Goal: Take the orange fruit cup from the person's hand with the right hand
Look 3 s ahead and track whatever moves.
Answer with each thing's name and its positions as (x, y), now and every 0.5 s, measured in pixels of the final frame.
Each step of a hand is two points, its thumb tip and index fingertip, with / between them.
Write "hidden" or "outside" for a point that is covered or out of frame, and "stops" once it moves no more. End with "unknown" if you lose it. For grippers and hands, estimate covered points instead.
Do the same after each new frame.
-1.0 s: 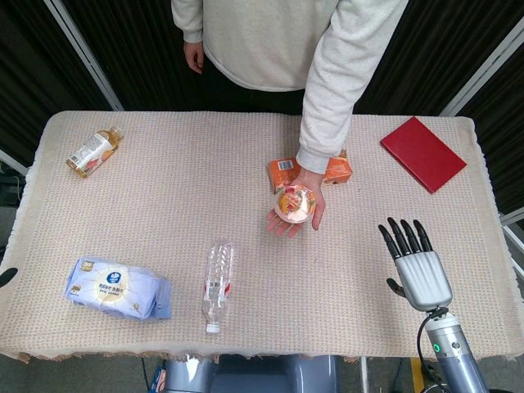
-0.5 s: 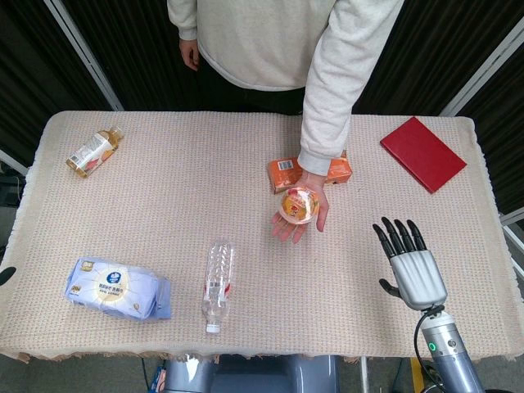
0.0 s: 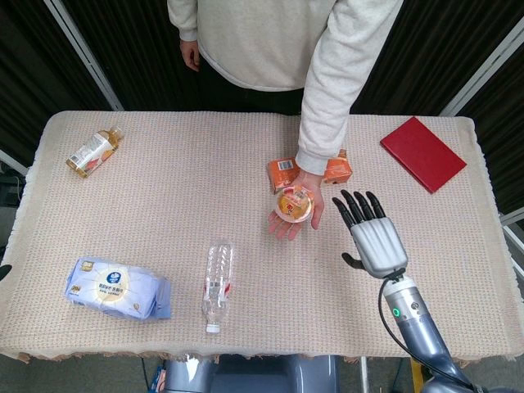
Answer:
orange fruit cup: (294, 204) (292, 204) (289, 205) (286, 206) (298, 210) (338, 218) (367, 246)
right robot hand: (344, 255)/(333, 198) (293, 232)/(282, 187) (289, 228)/(278, 184) (287, 226)/(277, 185) (299, 229)/(290, 188) (336, 238)/(331, 195) (363, 265)/(359, 224)
human hand on the right: (314, 228)/(291, 239) (313, 228)/(288, 237) (310, 229)/(285, 239) stops

